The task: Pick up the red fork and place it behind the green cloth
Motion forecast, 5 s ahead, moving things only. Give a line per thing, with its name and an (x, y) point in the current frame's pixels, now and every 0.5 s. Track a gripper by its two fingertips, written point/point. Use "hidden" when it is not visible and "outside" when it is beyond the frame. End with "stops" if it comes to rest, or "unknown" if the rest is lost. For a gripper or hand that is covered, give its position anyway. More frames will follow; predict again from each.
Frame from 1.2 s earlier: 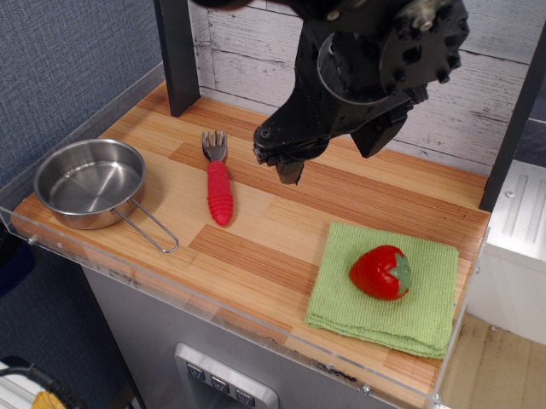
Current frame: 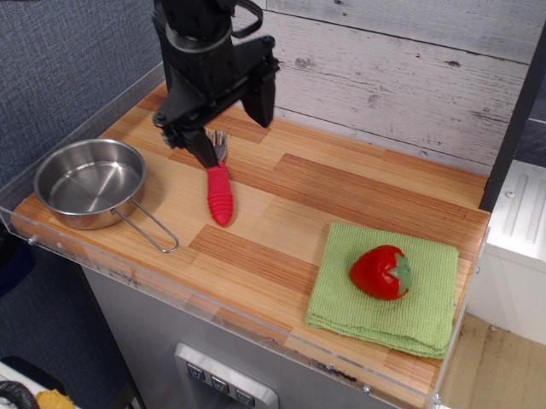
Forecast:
red-handled fork: (218, 179) (218, 179) (218, 179) (216, 179) (214, 179) (211, 180) (203, 183) (219, 176) (255, 143) (320, 145) (369, 164)
black robot gripper: (210, 166)/(264, 126) (215, 164)/(264, 130) (235, 174)/(290, 150) (220, 186)/(272, 165) (205, 198)/(254, 180) (191, 211)/(236, 195) (195, 210)/(226, 199) (212, 204)/(241, 191) (256, 172)/(282, 153) (330, 172)/(352, 153) (383, 191)/(404, 173)

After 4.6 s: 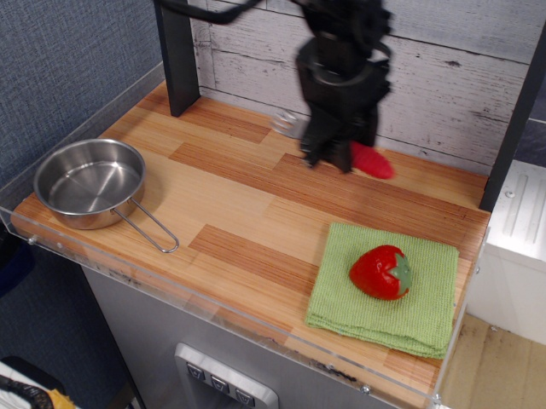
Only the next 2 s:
red-handled fork: (333, 146) (369, 165) (372, 169) (376, 172) (379, 176)
black robot gripper: (345, 172)/(366, 153) (383, 190)/(405, 171) (385, 188)/(411, 161) (387, 186)/(418, 152) (388, 184)/(424, 142)

